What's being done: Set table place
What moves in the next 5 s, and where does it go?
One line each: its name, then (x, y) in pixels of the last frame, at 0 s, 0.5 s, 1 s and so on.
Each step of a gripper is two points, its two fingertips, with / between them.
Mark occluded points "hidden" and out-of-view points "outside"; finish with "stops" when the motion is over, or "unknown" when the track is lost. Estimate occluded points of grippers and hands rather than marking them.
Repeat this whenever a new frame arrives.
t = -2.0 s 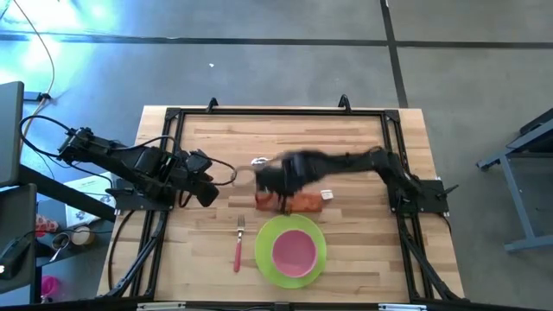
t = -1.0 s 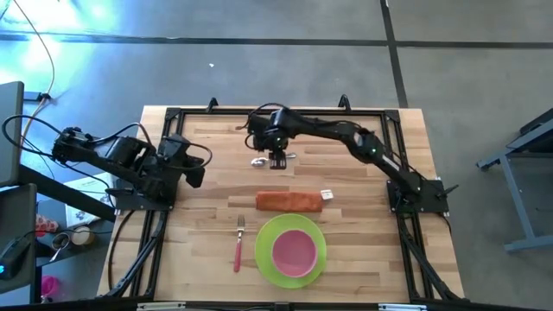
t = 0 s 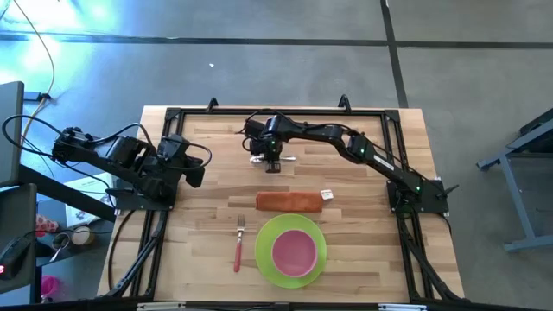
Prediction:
metal spoon: (272, 159) (285, 170) (299, 194) (313, 254) (318, 264) (313, 255) (315, 258) (314, 258) (312, 258) stops
robot's right gripper: (268, 162)/(268, 161) (279, 153)/(279, 153) (291, 188)/(291, 188) (309, 255)/(309, 255) (310, 261)/(310, 261) (304, 252)/(304, 252) (306, 257)/(306, 257) (306, 257)/(306, 257) (305, 257)/(305, 256) (303, 259)/(304, 255) (297, 227)/(299, 224)

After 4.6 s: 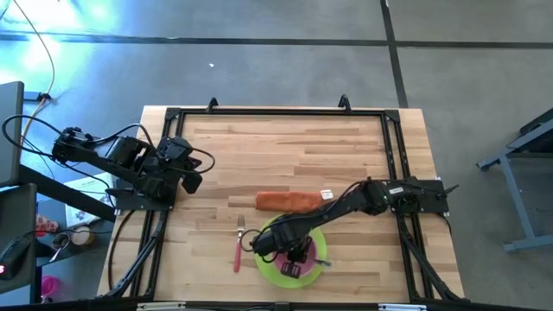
robot's left gripper: (201, 162)/(201, 162) (201, 162)/(201, 162) (206, 162)/(206, 162) (217, 174)/(217, 174) (216, 174)/(216, 174) (216, 171)/(216, 171) stops
robot's right gripper: (303, 258)/(305, 254) (297, 218)/(298, 217) (355, 153)/(355, 153) (363, 155)/(363, 155) (361, 160)/(361, 160) (360, 161)/(360, 161) (353, 164)/(353, 164) (356, 164)/(356, 164) (349, 169)/(349, 169) stops

